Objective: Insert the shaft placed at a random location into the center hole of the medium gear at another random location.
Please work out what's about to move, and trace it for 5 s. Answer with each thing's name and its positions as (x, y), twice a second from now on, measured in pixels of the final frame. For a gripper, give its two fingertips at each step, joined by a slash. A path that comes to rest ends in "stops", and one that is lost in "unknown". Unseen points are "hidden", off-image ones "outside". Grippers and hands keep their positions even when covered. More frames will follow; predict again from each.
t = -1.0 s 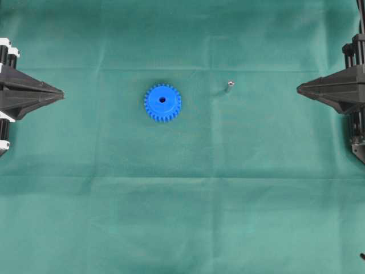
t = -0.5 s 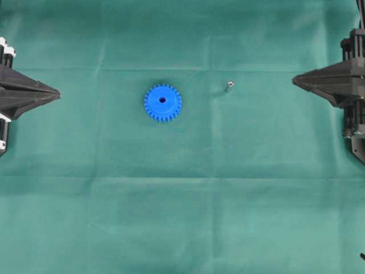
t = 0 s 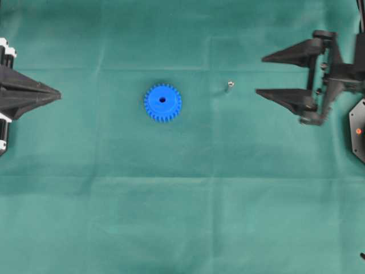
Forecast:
small metal shaft: (230, 87) (230, 87) (230, 87) (230, 86) (229, 84) (230, 74) (231, 74) (202, 79) (186, 83) (170, 86) (161, 89)
robot's left gripper: (42, 83)/(41, 87) (42, 82)/(41, 86) (42, 82)/(41, 86) (42, 83)/(42, 87) (42, 87)/(42, 91) (42, 87)/(42, 91) (43, 88)/(42, 92) stops
robot's right gripper: (254, 90)/(259, 55) (233, 91)/(241, 61) (228, 94)/(235, 68) (226, 85)/(229, 76) (226, 82)/(227, 78) (228, 70)/(229, 65) (228, 71)/(230, 66) (198, 76)/(199, 71) (161, 82)/(162, 77) (155, 83)/(156, 78) (155, 89)/(156, 84)

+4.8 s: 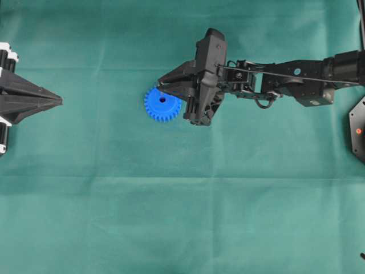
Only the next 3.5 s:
small metal shaft: (161, 88) (161, 89) (161, 90) (161, 91) (162, 95) (162, 97) stops
robot's right gripper: (155, 86)/(156, 81) (155, 89)/(156, 84) (155, 86)/(156, 81) (155, 89)/(156, 84) (156, 93)/(157, 88) (156, 96)/(157, 91) (157, 98)/(158, 93) (157, 100)/(158, 91)

